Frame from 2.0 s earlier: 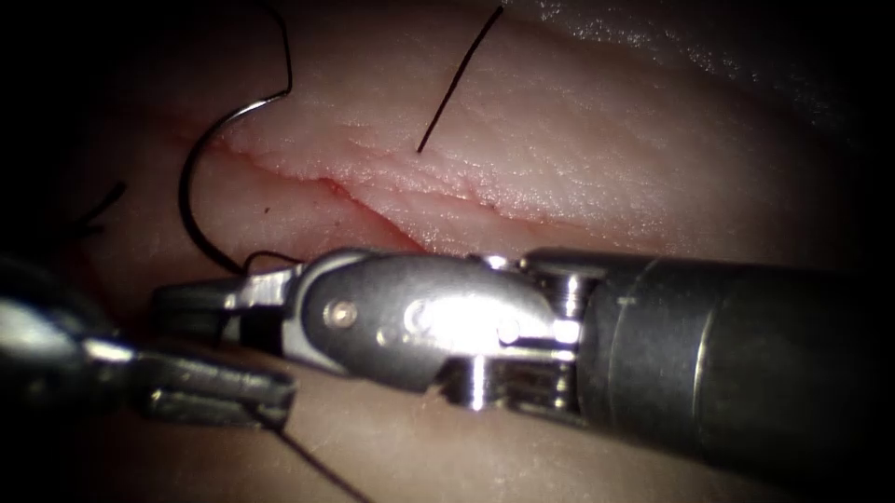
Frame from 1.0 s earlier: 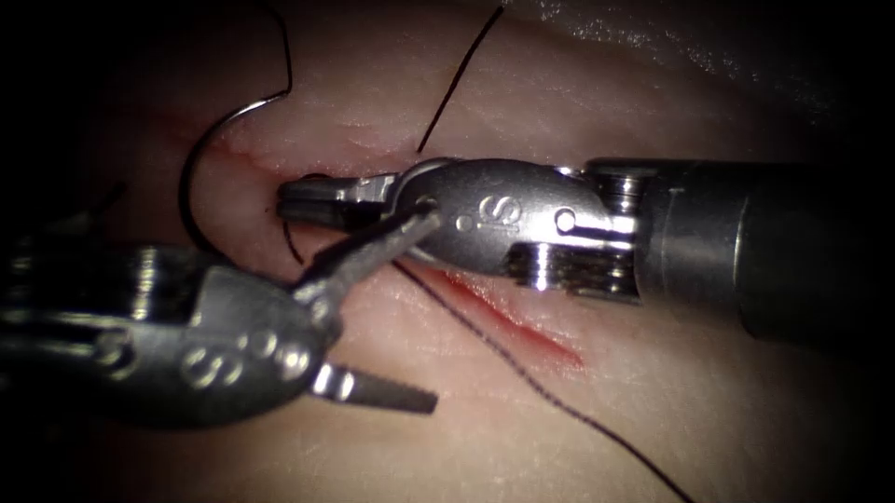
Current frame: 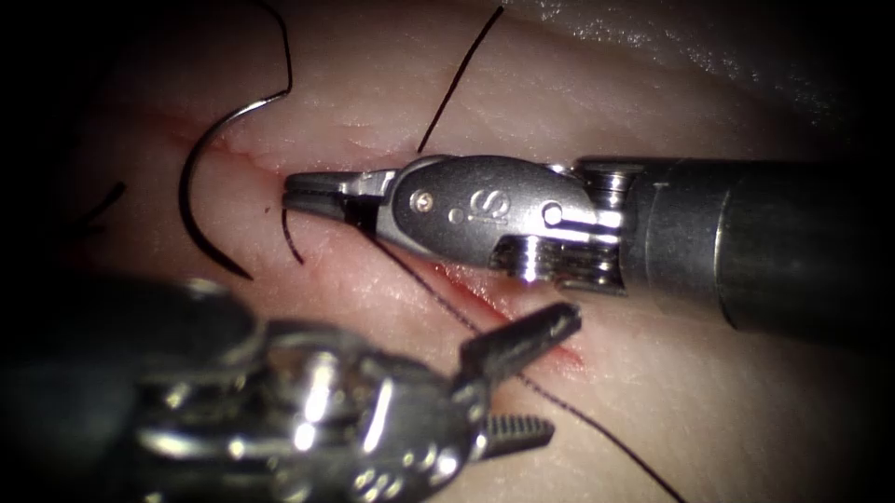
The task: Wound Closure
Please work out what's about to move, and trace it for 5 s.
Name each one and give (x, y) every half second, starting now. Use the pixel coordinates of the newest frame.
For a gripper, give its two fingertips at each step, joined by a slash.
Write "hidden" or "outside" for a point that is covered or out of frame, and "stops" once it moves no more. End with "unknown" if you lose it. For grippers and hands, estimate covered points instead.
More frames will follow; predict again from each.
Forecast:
black suture thread: (431, 292) (431, 292) (310, 293) (245, 245) (245, 223) (250, 215) (263, 238) (277, 250) (336, 246) (354, 258) (350, 269)
left gripper: (576, 316)/(551, 432) (585, 361)/(558, 439) (427, 379)/(422, 407) (203, 369)/(200, 397) (189, 335)/(187, 361) (188, 310)/(186, 336) (202, 265)/(199, 287) (221, 218)/(219, 238) (306, 200)/(302, 219) (336, 219)/(330, 240) (332, 240)/(326, 264)
right gripper: (285, 182)/(285, 200) (284, 183)/(284, 201) (305, 182)/(303, 200) (324, 177)/(322, 197) (348, 122)/(338, 194) (311, 79)/(304, 148) (205, 80)/(203, 99) (203, 82)/(198, 102) (192, 90)/(188, 108) (189, 60)/(170, 127) (213, 67)/(186, 159)

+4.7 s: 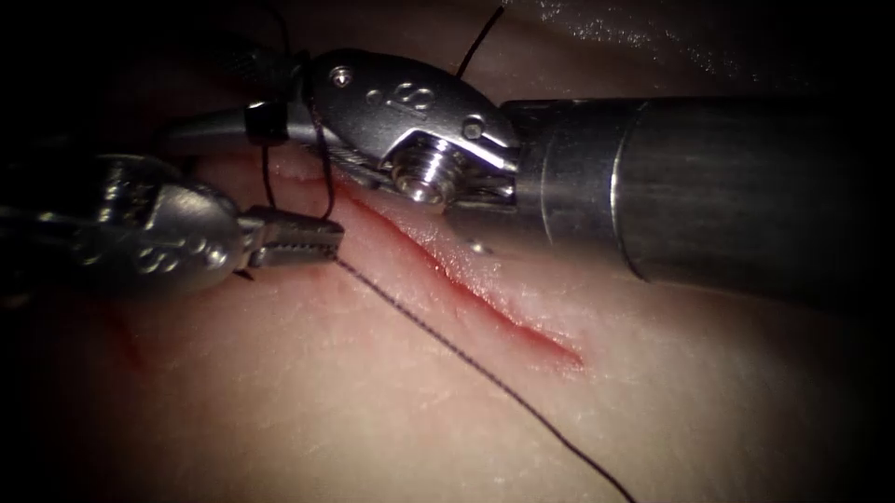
black suture thread: (357, 265) (344, 272) (343, 272) (337, 266) (333, 253) (339, 251) (347, 251) (336, 251) (329, 251) (343, 261) (350, 270)
left gripper: (341, 232)/(336, 254) (324, 247)/(317, 272) (254, 126)/(246, 154) (235, 63)/(228, 88) (258, 59)/(251, 82) (262, 62)/(256, 85) (263, 65)/(258, 87) (241, 86)/(237, 109) (236, 115)/(231, 137) (266, 142)/(260, 163) (293, 180)/(287, 202)
right gripper: (189, 42)/(162, 137) (234, 89)/(207, 179) (233, 136)/(215, 229) (219, 179)/(221, 274) (206, 236)/(220, 305) (210, 220)/(227, 295) (216, 191)/(236, 279) (236, 162)/(253, 247) (240, 147)/(254, 224) (234, 121)/(250, 206) (259, 103)/(258, 193)

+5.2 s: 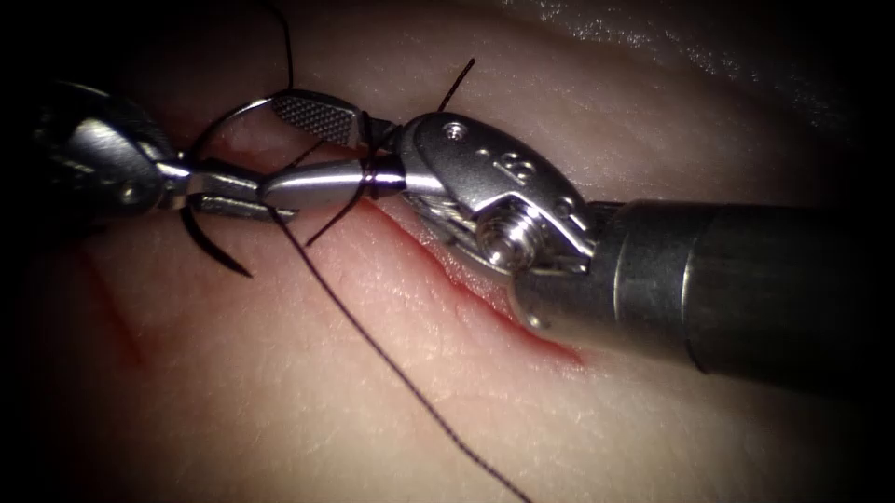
black suture thread: (350, 272) (364, 279) (376, 279) (389, 279) (401, 272) (413, 264) (425, 257) (439, 254) (443, 250) (421, 250) (401, 238)
left gripper: (299, 194)/(294, 217) (316, 207)/(310, 229) (329, 214)/(324, 236) (343, 221)/(337, 243) (360, 204)/(354, 226) (378, 182)/(372, 204) (396, 164)/(390, 185) (412, 150)/(407, 172) (416, 142)/(410, 164) (372, 129)/(366, 149) (318, 68)/(312, 86)
right gripper: (273, 101)/(262, 190) (310, 129)/(282, 217) (330, 125)/(293, 199) (349, 122)/(304, 181) (381, 117)/(333, 167) (416, 112)/(367, 154) (440, 106)/(388, 141) (447, 100)/(391, 128) (443, 105)/(405, 123) (408, 114)/(398, 123) (361, 122)/(349, 132)

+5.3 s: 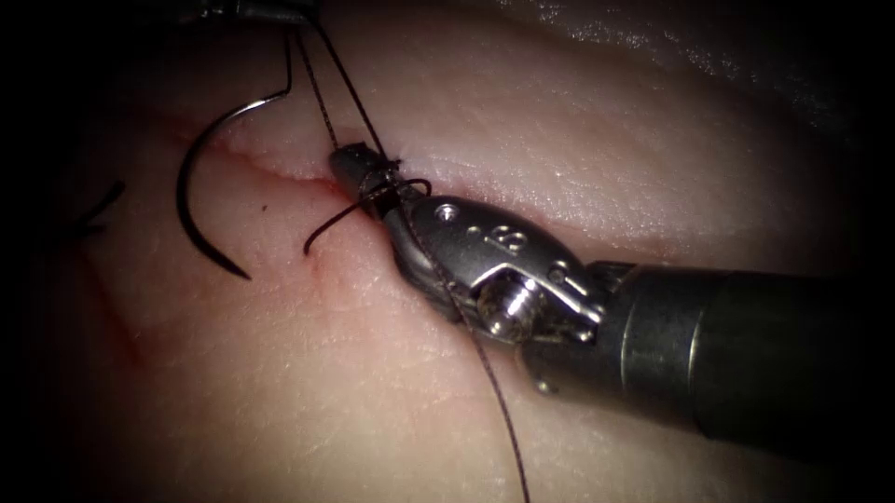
black suture thread: (406, 217) (457, 210) (468, 210) (468, 210) (471, 210) (466, 210) (466, 214) (484, 221) (491, 224) (494, 223) (484, 220)
right gripper: (345, 147)/(333, 156) (333, 175)/(320, 185) (336, 184)/(323, 195) (339, 193)/(325, 203) (338, 193)/(324, 204) (328, 193)/(315, 203) (305, 205)/(292, 214) (287, 213)/(276, 222) (288, 215)/(279, 224) (293, 217)/(284, 226) (301, 210)/(291, 220)

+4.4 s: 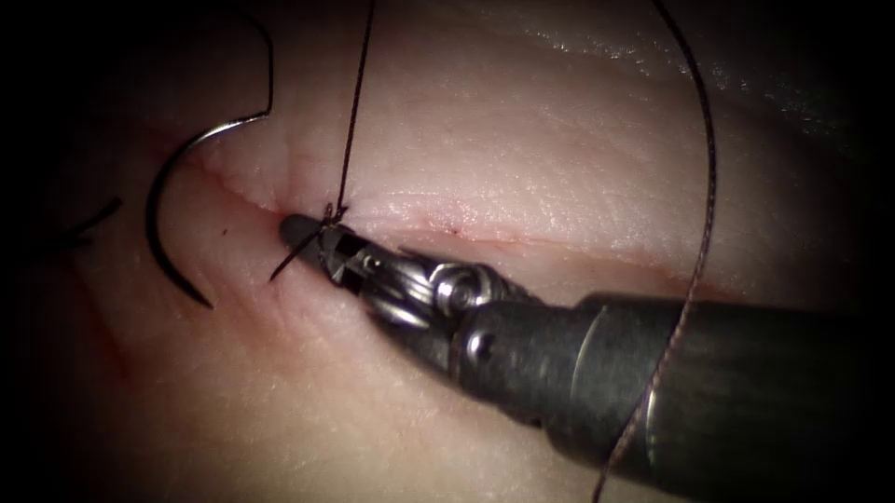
black suture thread: (496, 224) (486, 221) (475, 218) (458, 217) (466, 222) (519, 224) (515, 221) (502, 222) (491, 223) (489, 224) (452, 231)
right gripper: (291, 218)/(282, 228) (299, 212)/(289, 221) (308, 205)/(296, 215) (315, 202)/(303, 212) (317, 220)/(305, 228) (339, 202)/(325, 213) (324, 190)/(311, 200) (327, 211)/(314, 221) (337, 239)/(325, 250) (348, 257)/(336, 268) (309, 279)/(295, 292)

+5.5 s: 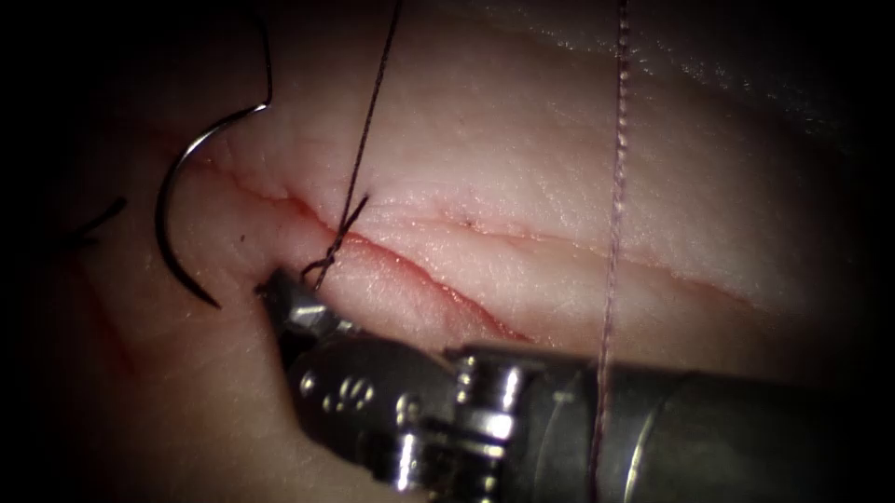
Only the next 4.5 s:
black suture thread: (475, 231) (472, 227) (469, 224) (472, 224) (480, 224) (517, 231) (531, 231) (441, 210) (357, 189) (308, 193)
right gripper: (275, 272)/(262, 285) (270, 270)/(256, 283) (265, 267)/(251, 280) (268, 268)/(254, 280) (272, 270)/(258, 280) (316, 292)/(255, 370) (351, 260)/(273, 348) (380, 210)/(326, 310) (359, 189)/(354, 204) (319, 142)/(313, 156)

